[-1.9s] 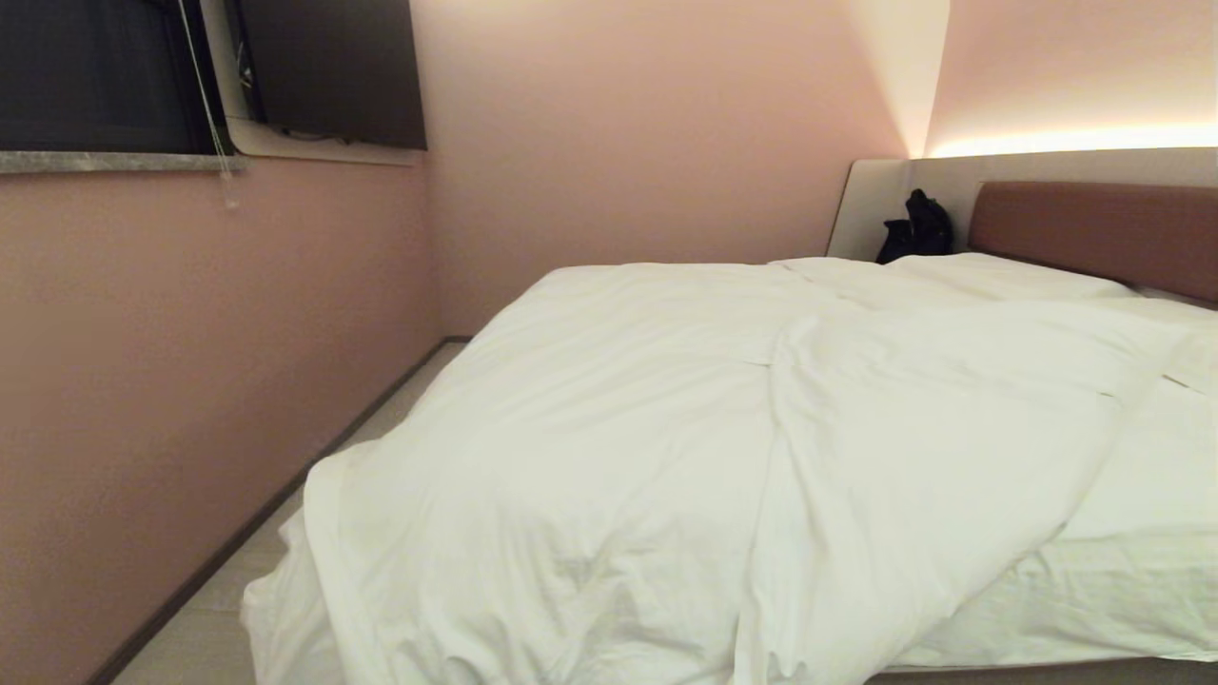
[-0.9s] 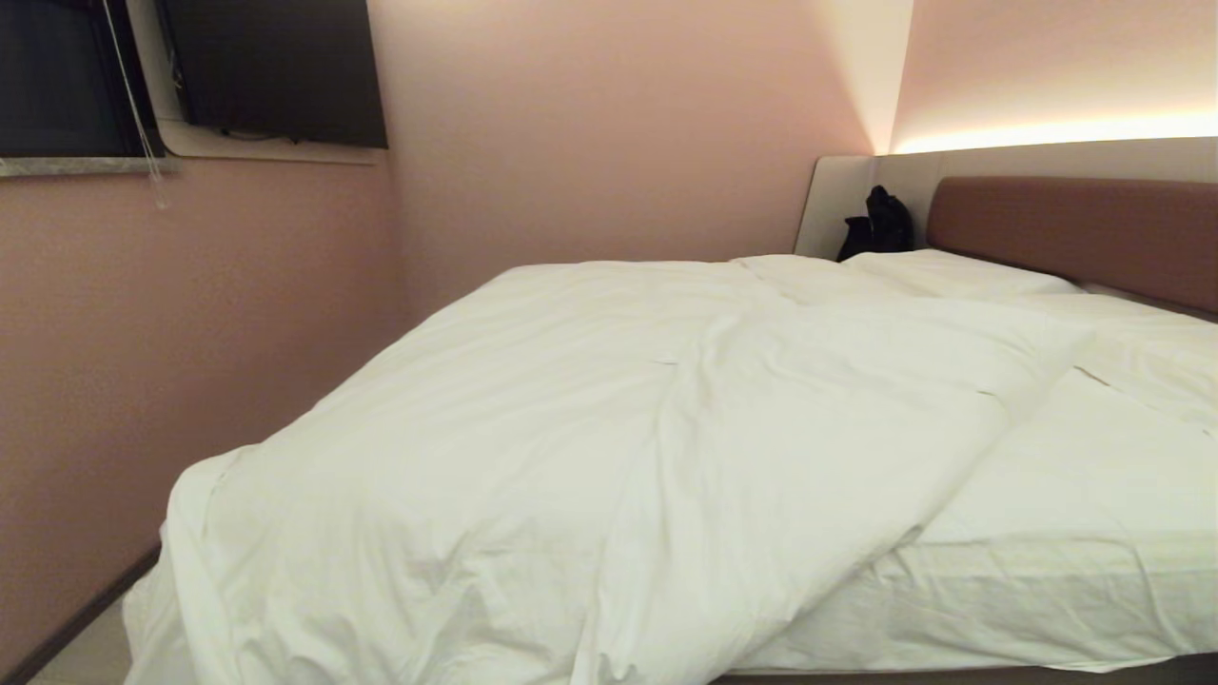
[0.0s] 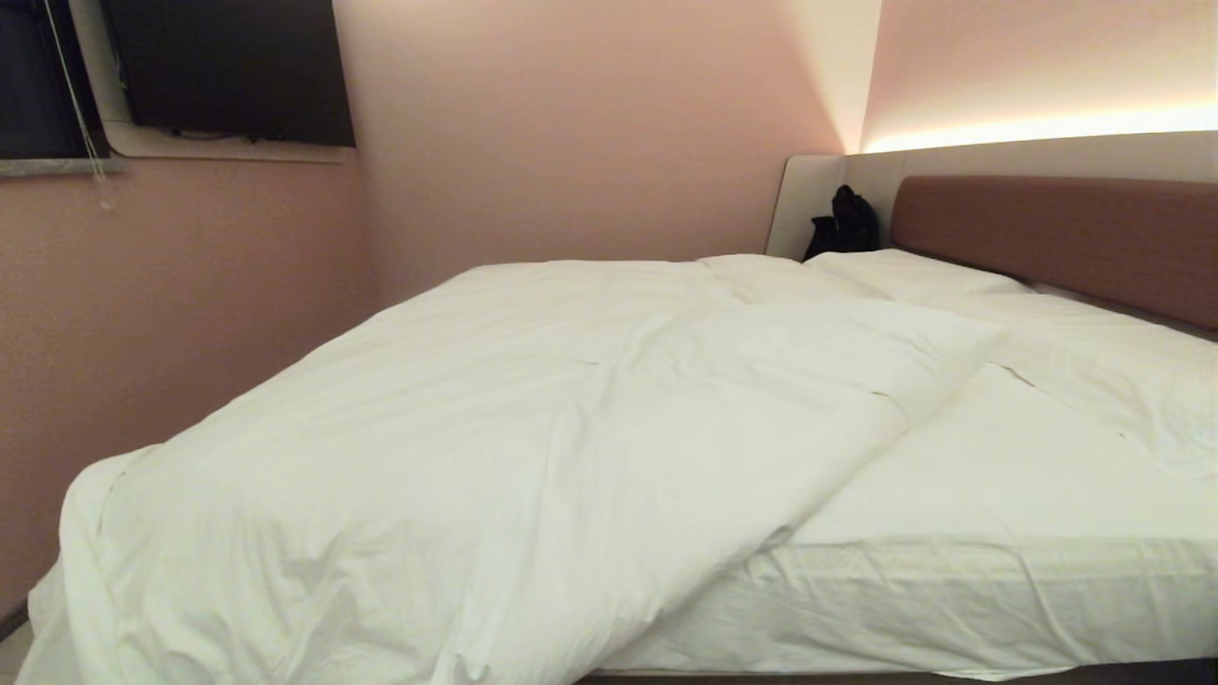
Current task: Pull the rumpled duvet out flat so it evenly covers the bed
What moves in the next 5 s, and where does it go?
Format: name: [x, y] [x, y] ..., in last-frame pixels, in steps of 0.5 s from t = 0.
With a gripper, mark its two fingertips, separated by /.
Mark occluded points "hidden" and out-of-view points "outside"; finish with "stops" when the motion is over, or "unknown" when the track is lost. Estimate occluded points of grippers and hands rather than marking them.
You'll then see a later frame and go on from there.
white duvet: [493, 457] [445, 456] [406, 454] [369, 452] [343, 449] stops
robot's left gripper: outside outside outside outside outside outside outside [147, 450]/[151, 449] [377, 394]/[380, 393] [441, 416]/[443, 415] [428, 424]/[469, 414]

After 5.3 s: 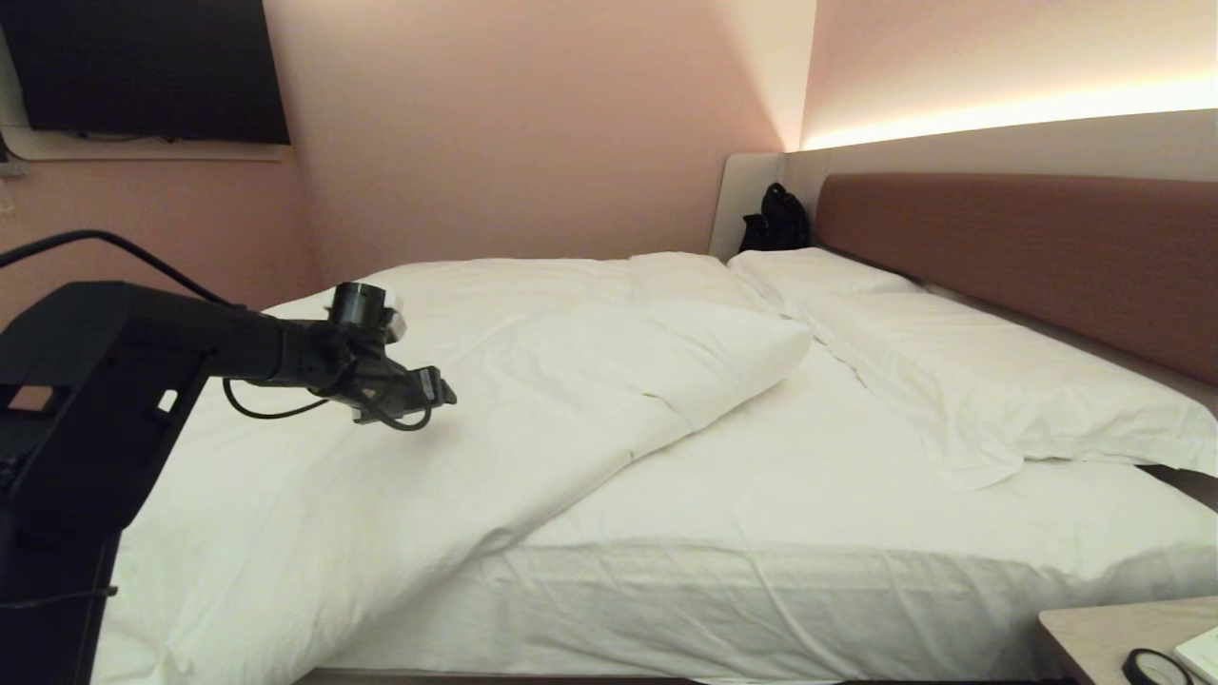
robot's left gripper: [400, 410]/[453, 397] [347, 419]/[410, 419] [351, 430]/[413, 433] [362, 448]/[425, 450] [374, 449]/[437, 456] [381, 458]/[439, 462] [411, 443]/[417, 443] [418, 431]/[420, 431] [398, 436]/[406, 435] [348, 444]/[396, 436] [276, 445]/[342, 428]

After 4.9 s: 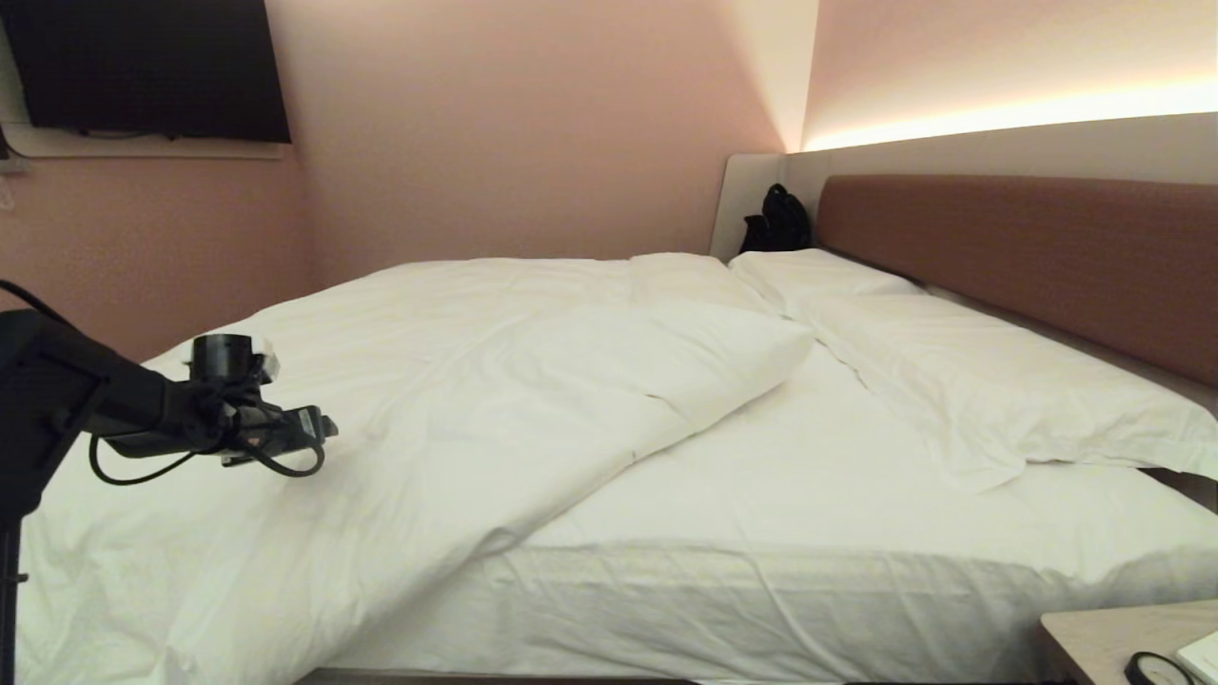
robot's left gripper: [280, 445]/[345, 428] [263, 459]/[333, 438] [264, 467]/[335, 445] [278, 472]/[348, 452] [302, 482]/[367, 465] [334, 480]/[392, 461] [347, 471]/[405, 453] [363, 470]/[391, 461] [392, 487]/[394, 487] [405, 527]/[407, 527] [382, 637]/[384, 638]

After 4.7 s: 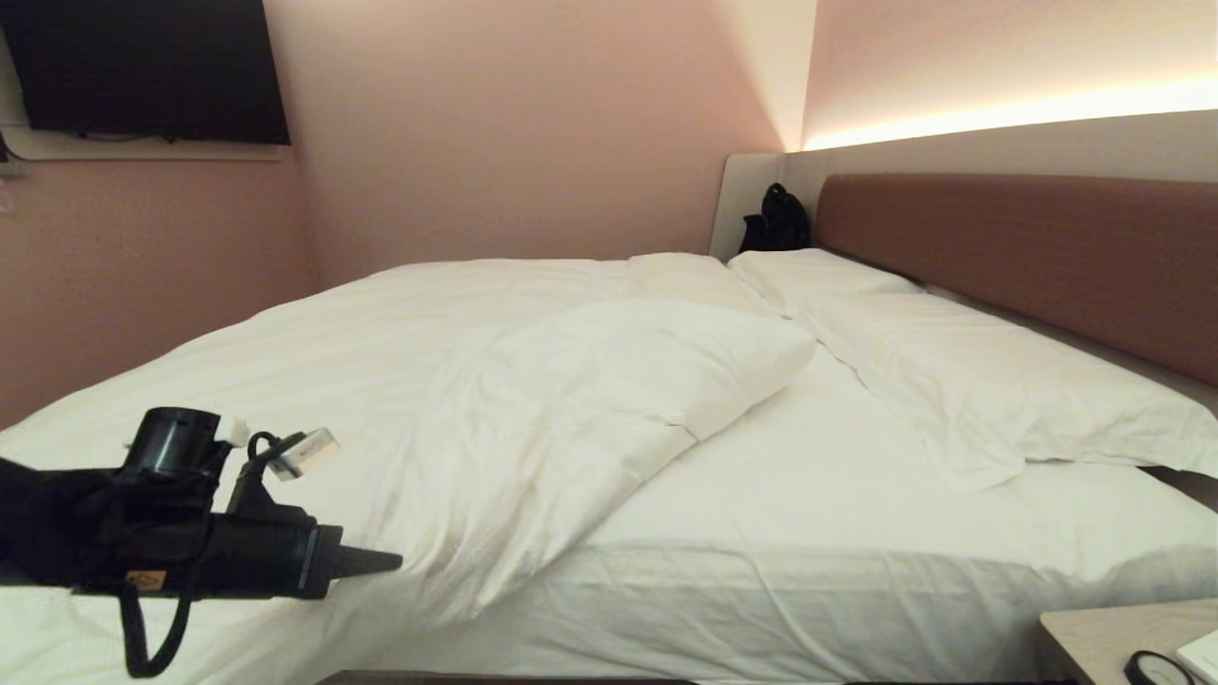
white duvet: [354, 455] [370, 465] [377, 468] stops
robot's left gripper: [398, 564]/[400, 564] outside outside outside outside outside [115, 503]/[207, 509] [211, 337]/[300, 303] [371, 304]/[379, 300] [481, 338]/[482, 337] [502, 387]/[504, 387]

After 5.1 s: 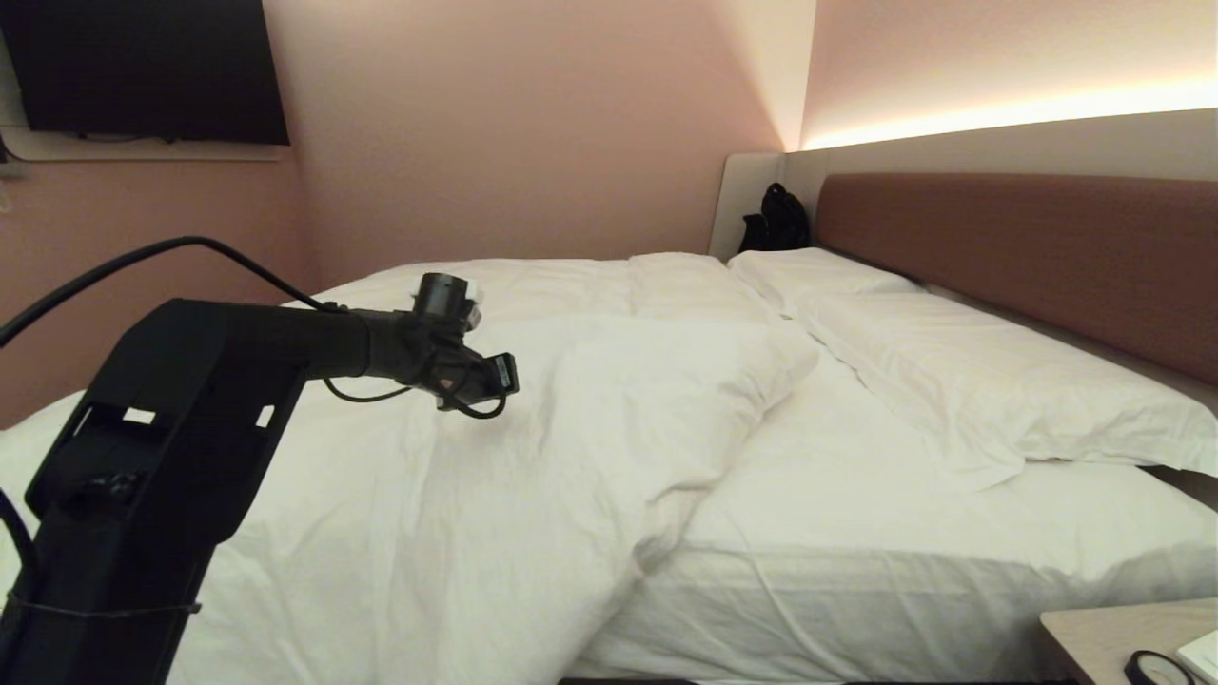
robot's left gripper: [502, 389]/[505, 388] [471, 395]/[510, 382] [450, 415]/[507, 398] [417, 423]/[479, 403] [437, 430]/[499, 408] [445, 445]/[508, 424] [447, 452]/[509, 432] [472, 445]/[494, 438] [496, 434]/[498, 433] [532, 432]/[534, 431] [585, 495]/[588, 494]

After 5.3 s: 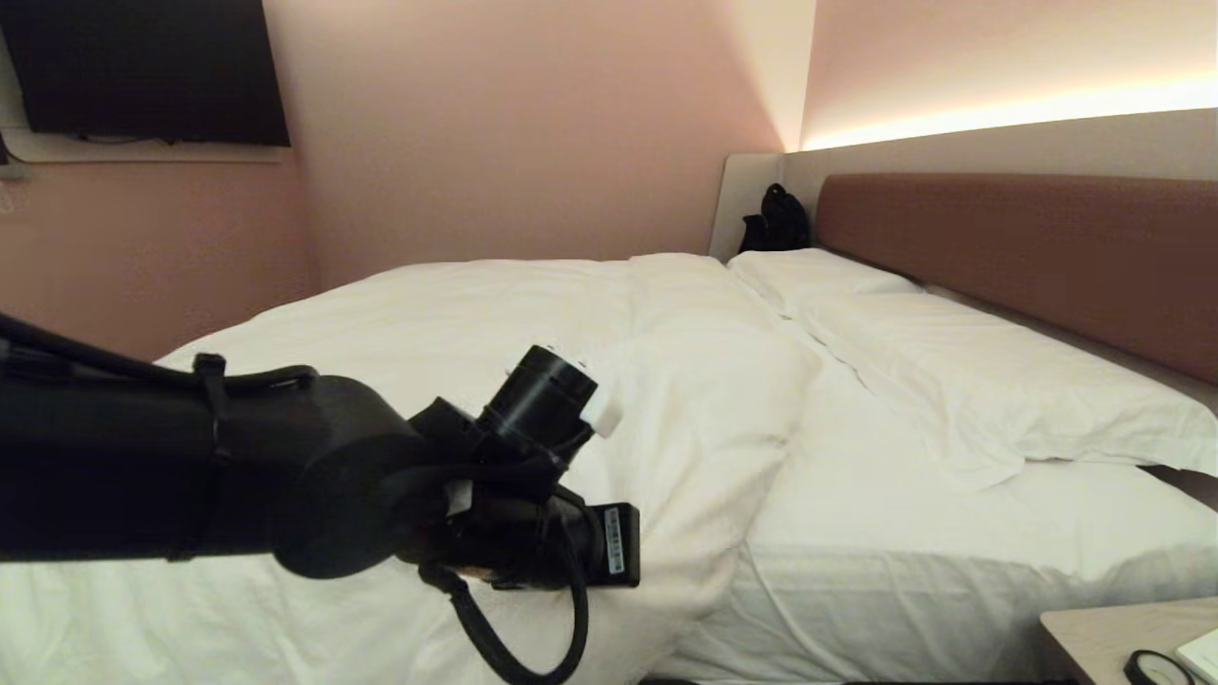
white duvet: [415, 481] [425, 487] [438, 491] stops
robot's left gripper: [612, 560]/[616, 559] [642, 648]/[646, 648] [639, 650]/[687, 658] [572, 612]/[675, 627] [438, 391]/[497, 373] [469, 346]/[471, 345] [484, 350]/[486, 349] [531, 385]/[533, 384] [583, 436]/[585, 436] [576, 448]/[611, 443] [570, 452]/[630, 456]

